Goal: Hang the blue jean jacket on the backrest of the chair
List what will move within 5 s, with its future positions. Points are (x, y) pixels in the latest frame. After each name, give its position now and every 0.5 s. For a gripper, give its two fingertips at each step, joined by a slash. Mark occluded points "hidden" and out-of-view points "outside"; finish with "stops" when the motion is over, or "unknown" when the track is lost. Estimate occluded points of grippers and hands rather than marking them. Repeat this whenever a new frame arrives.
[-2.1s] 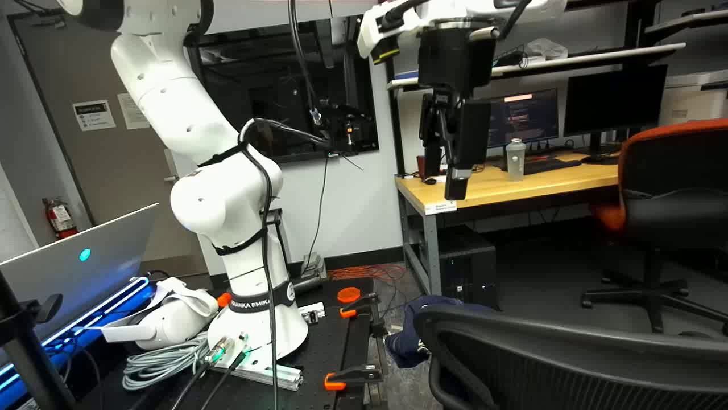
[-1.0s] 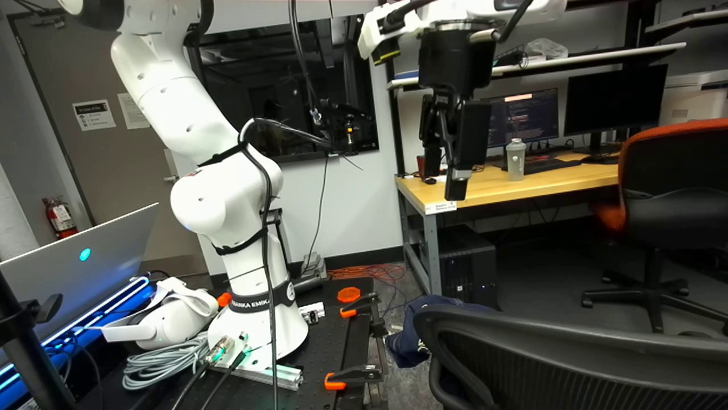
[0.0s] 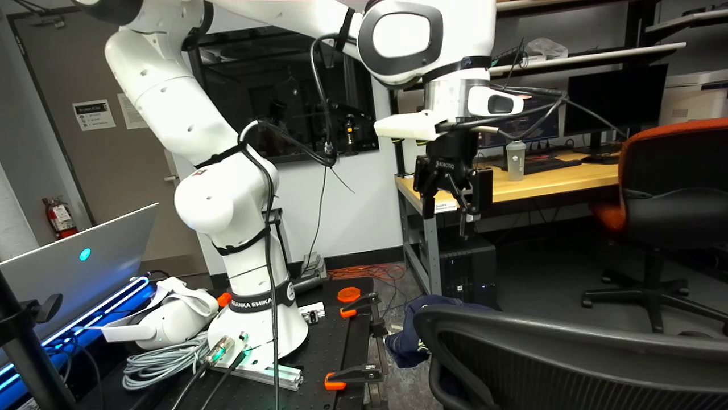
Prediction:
blue jean jacket: (453, 346) (453, 346) (453, 346) (453, 346) (453, 346) (453, 346) (453, 346) (457, 343) (476, 329) (495, 315) (517, 291)
gripper: (466, 235)/(430, 220) (464, 239)/(427, 224) (464, 250)/(427, 234) (467, 270)/(433, 252) (463, 293)/(438, 270) (459, 312)/(441, 285) (457, 326)/(444, 297) (476, 331)/(464, 306) (490, 321)/(486, 313) (510, 298)/(508, 296) (539, 212)/(537, 210)

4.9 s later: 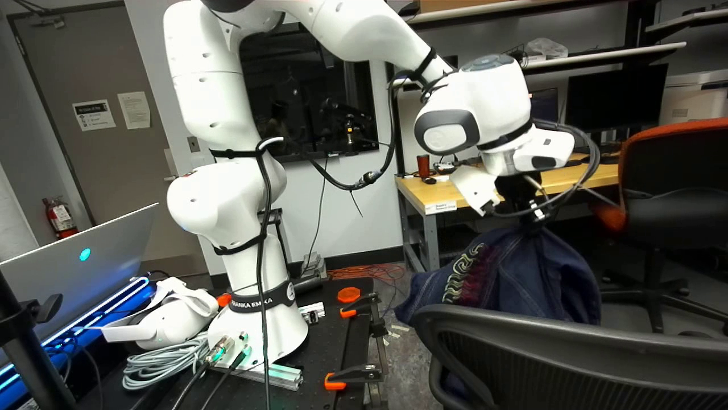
blue jean jacket: (510, 305) (536, 253) (564, 204) (600, 178) (613, 168) (616, 165) (621, 175) (628, 192) (631, 194) (629, 185) (621, 287)
gripper: (533, 237)/(531, 235) (548, 142)/(545, 141) (569, 37)/(566, 37) outside outside outside outside outside outside outside outside

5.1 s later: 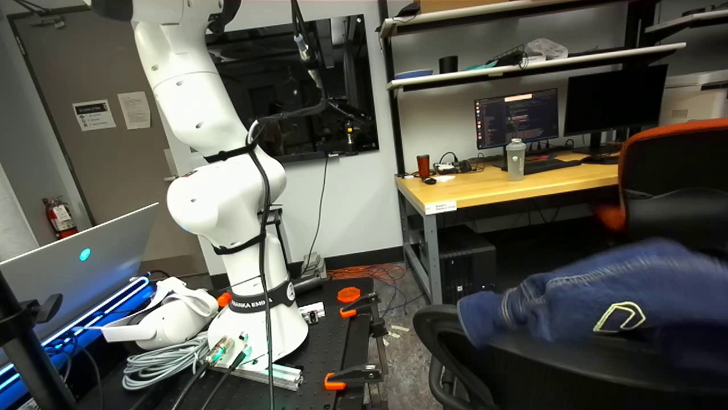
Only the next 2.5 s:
blue jean jacket: (620, 307) (626, 323) stops
gripper: outside outside outside (581, 64)/(534, 65) (507, 145)/(472, 138) (501, 149)/(467, 142)

